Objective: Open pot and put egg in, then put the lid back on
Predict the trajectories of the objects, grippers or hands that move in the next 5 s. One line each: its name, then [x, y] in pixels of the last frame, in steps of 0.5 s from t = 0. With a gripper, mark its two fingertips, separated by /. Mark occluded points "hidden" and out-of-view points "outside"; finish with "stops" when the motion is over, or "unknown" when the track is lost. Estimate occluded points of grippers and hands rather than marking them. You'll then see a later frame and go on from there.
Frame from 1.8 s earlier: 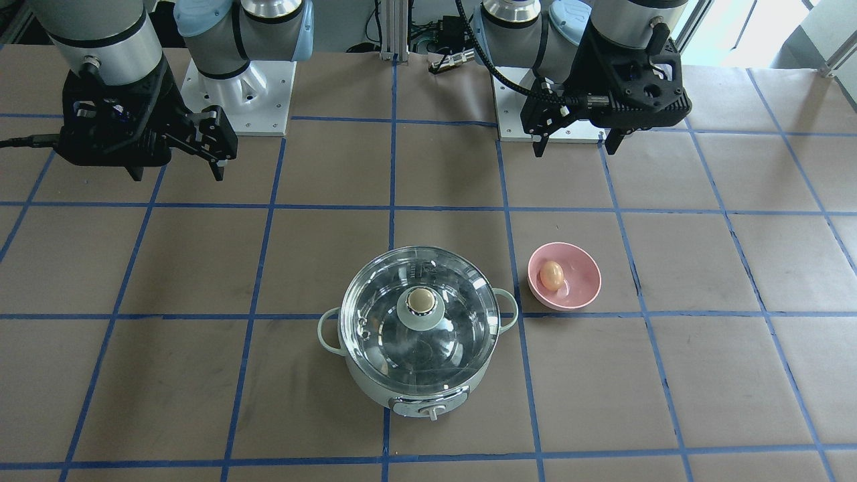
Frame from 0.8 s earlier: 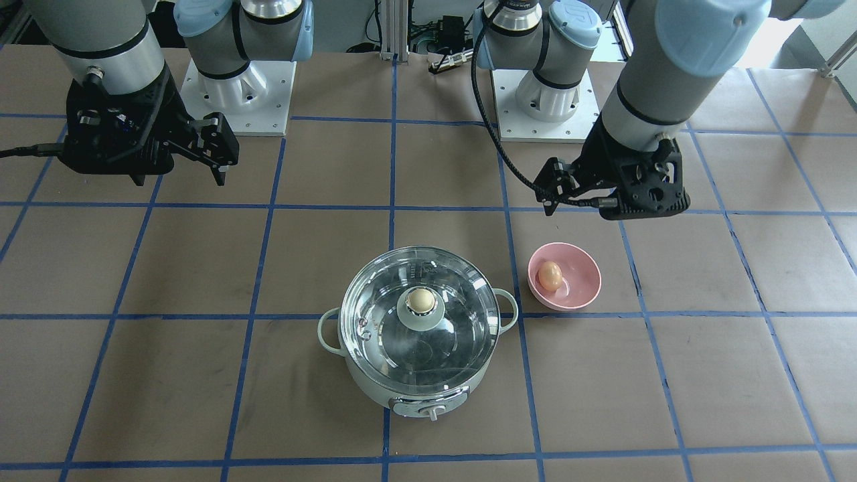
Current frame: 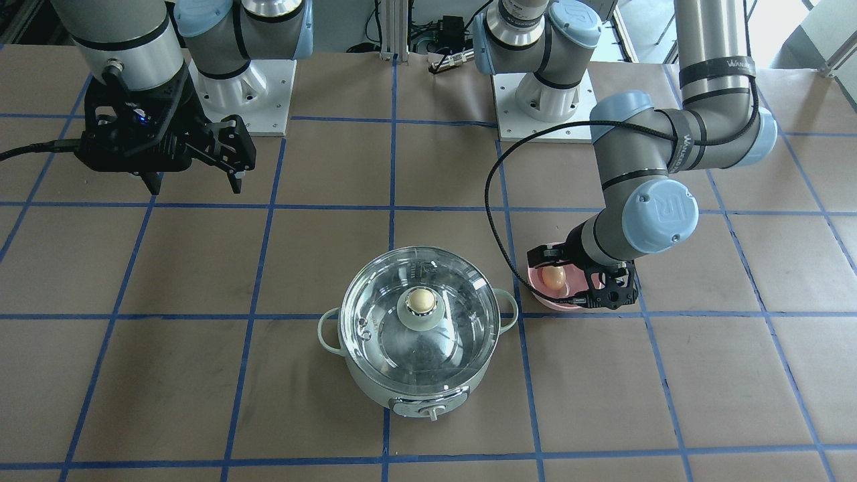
glass pot lid with knob: [419, 319] [419, 319] [419, 319] [419, 319] [419, 319] [420, 319] [421, 320] [379, 312] [293, 295] [225, 274] [174, 250]
brown egg: [550, 276] [550, 276] [550, 276] [550, 275] [550, 274] [558, 273] [567, 273] [562, 271] [542, 266] [500, 282] [437, 319]
robot's left gripper: [583, 258]/[538, 263] [578, 272]/[535, 276] [576, 273]/[534, 277] [572, 274]/[534, 278] [569, 276]/[537, 279] [563, 278]/[542, 280] [574, 275]/[552, 276] [588, 260]/[562, 261] [572, 251]/[546, 252] [491, 278]/[464, 281] [447, 320]/[422, 325]
robot's right gripper: [235, 192]/[160, 192] [342, 255]/[271, 257] [421, 311]/[357, 310] [447, 317]/[388, 317] [455, 311]/[396, 311] [448, 306]/[393, 306] [441, 304]/[401, 306] [432, 300]/[400, 303] [342, 278]/[304, 280] [213, 235]/[171, 237] [188, 228]/[147, 231]

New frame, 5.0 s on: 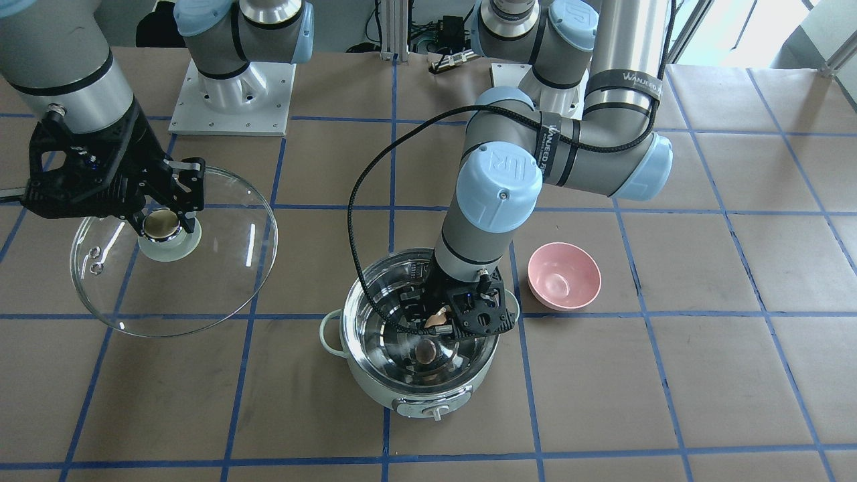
glass pot lid with knob: [174, 250] [174, 249] [175, 247] [178, 247] [181, 246] [202, 260] [222, 274] [284, 286] [359, 298] [416, 308] [421, 312]
brown egg: [437, 319] [428, 329] [423, 334] stops
robot's left gripper: [447, 320]/[422, 325] [437, 328]/[413, 334] [434, 329]/[411, 335] [439, 326]/[407, 335] [455, 293]/[403, 304] [486, 213]/[425, 212] [523, 186]/[460, 180] [596, 201]/[531, 196] [620, 194]/[553, 189] stops
robot's right gripper: [188, 228]/[147, 231] [188, 226]/[147, 228] [189, 226]/[149, 227] [192, 227]/[152, 227] [195, 227]/[155, 228] [191, 227]/[151, 227] [212, 242]/[172, 243] [320, 274]/[283, 274] [396, 284]/[363, 283] [431, 289]/[399, 287] [435, 292]/[403, 291]

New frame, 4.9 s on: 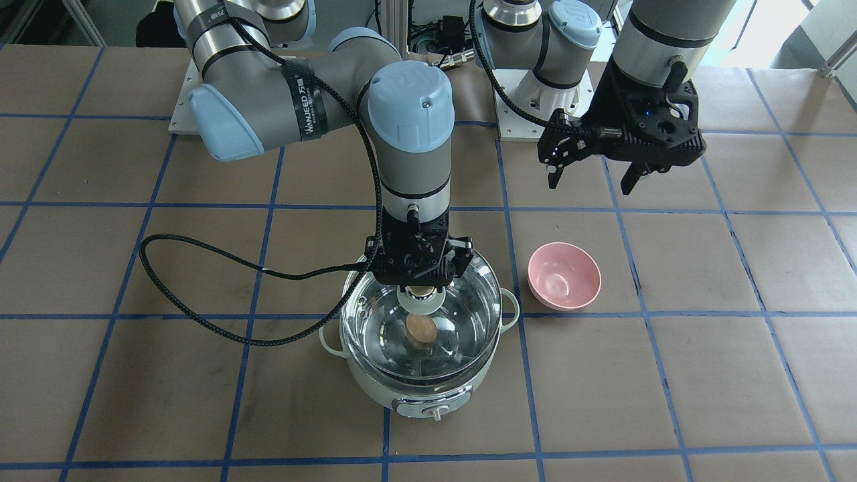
robot's right gripper: [435, 291]/[403, 290] [434, 294]/[403, 293] [436, 298]/[405, 297] [437, 300]/[405, 299] [438, 304]/[407, 303] [439, 304]/[407, 303] [438, 302]/[407, 302] [442, 299]/[403, 299] [455, 286]/[396, 286] [405, 262]/[341, 258] [238, 231]/[168, 224]

